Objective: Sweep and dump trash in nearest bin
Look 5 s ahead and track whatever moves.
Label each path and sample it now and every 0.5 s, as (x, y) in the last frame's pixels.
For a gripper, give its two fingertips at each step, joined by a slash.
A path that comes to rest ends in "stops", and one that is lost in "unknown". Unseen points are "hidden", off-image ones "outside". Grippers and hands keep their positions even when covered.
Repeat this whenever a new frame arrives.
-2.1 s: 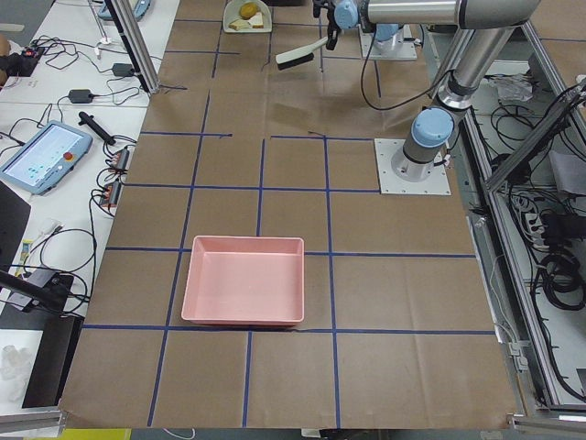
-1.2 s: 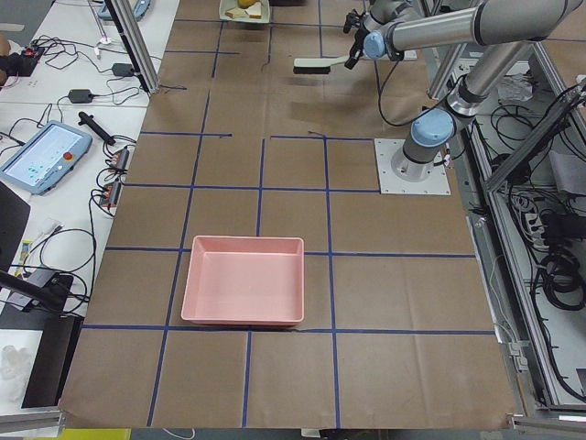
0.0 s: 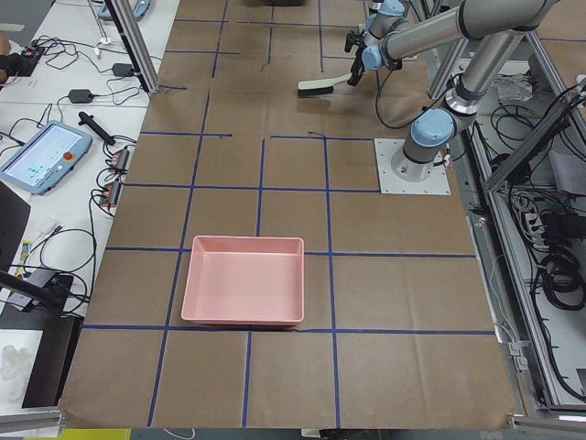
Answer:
robot's left gripper: (348, 87)/(348, 86) (349, 87)/(349, 86) (348, 88)/(348, 87) (350, 90)/(350, 89) (350, 91)/(350, 90) (351, 92)/(351, 89) (351, 93)/(351, 87) (351, 93)/(351, 86) (351, 92)/(352, 81) (351, 78)/(353, 64) (340, 73)/(344, 59)

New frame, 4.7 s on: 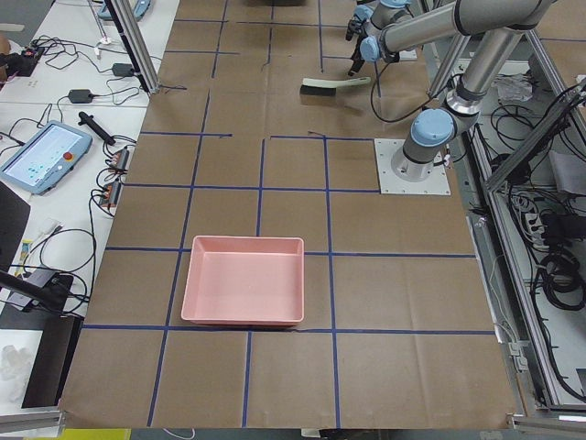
robot's left gripper: (348, 75)/(351, 61) (336, 74)/(341, 61) (328, 79)/(332, 67) (325, 79)/(326, 65) (323, 86)/(323, 69) (323, 78)/(323, 60) stops

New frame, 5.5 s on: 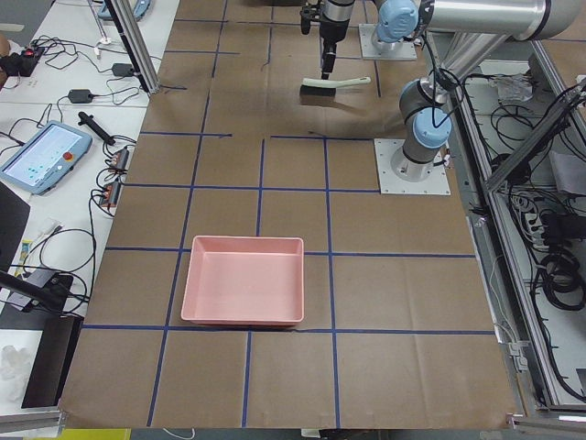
pale green dustpan: hidden hidden hidden (230, 53) (235, 72) (235, 77) (235, 82) stops
robot's left gripper: (324, 79)/(325, 61) (327, 79)/(328, 60) (329, 81)/(329, 63) (330, 84)/(330, 65) (332, 88)/(332, 69) stops
robot's right gripper: outside outside (254, 21)/(252, 17) (260, 50)/(259, 45) (264, 68)/(263, 64) (263, 75)/(263, 70) (262, 80)/(262, 75) (262, 83)/(262, 78) (260, 84)/(261, 79) (258, 84)/(258, 77) (255, 83)/(257, 69)

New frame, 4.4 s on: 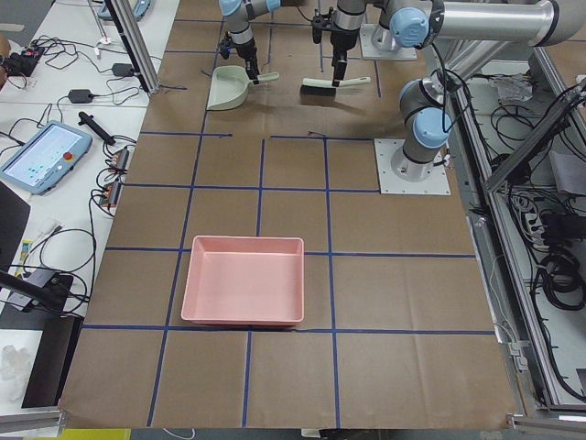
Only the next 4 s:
robot's right gripper: (258, 84)/(259, 79) (256, 84)/(257, 70) (254, 74)/(256, 60) (257, 49)/(257, 36) (268, 22)/(267, 10) (284, 2)/outside outside stops

